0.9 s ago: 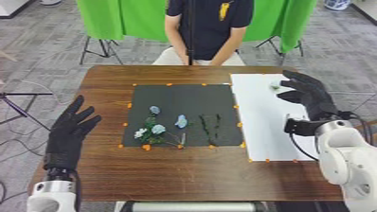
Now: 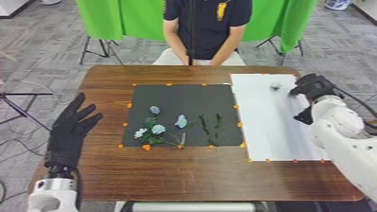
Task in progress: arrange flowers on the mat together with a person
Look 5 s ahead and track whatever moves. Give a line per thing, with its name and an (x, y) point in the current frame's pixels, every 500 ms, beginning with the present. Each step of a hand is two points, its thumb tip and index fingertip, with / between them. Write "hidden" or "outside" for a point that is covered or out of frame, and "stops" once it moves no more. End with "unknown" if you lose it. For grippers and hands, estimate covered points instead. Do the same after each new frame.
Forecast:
purple and yellow flower head: (293, 94) hidden hidden hidden hidden hidden hidden hidden (207, 113) stops
right robot hand: (293, 96)/(290, 92) (291, 100)/(287, 99) (291, 103)/(287, 103) (286, 100)/(282, 97) (257, 100)/(253, 96) (217, 104)/(213, 100) (207, 108)/(202, 103) (205, 111)/(200, 106) (205, 109)/(201, 99) (221, 90)/(218, 77) (246, 96)/(248, 84)
human hand on the left: (191, 61)/(191, 66) (191, 61)/(191, 66) (191, 61)/(191, 66) (191, 61)/(191, 66) (191, 61)/(191, 66) (191, 61)/(191, 66) (191, 61)/(191, 66) (191, 61)/(191, 66) (191, 61)/(191, 66) (193, 61)/(196, 65) (224, 52)/(226, 57)

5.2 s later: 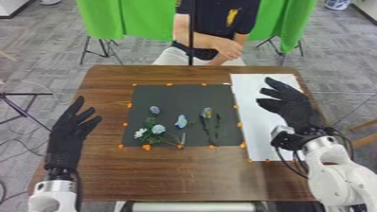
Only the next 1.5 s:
human hand on the left: (239, 47)/(241, 54) (272, 82)/(271, 90) (232, 110)/(230, 121) (223, 52)/(223, 61)

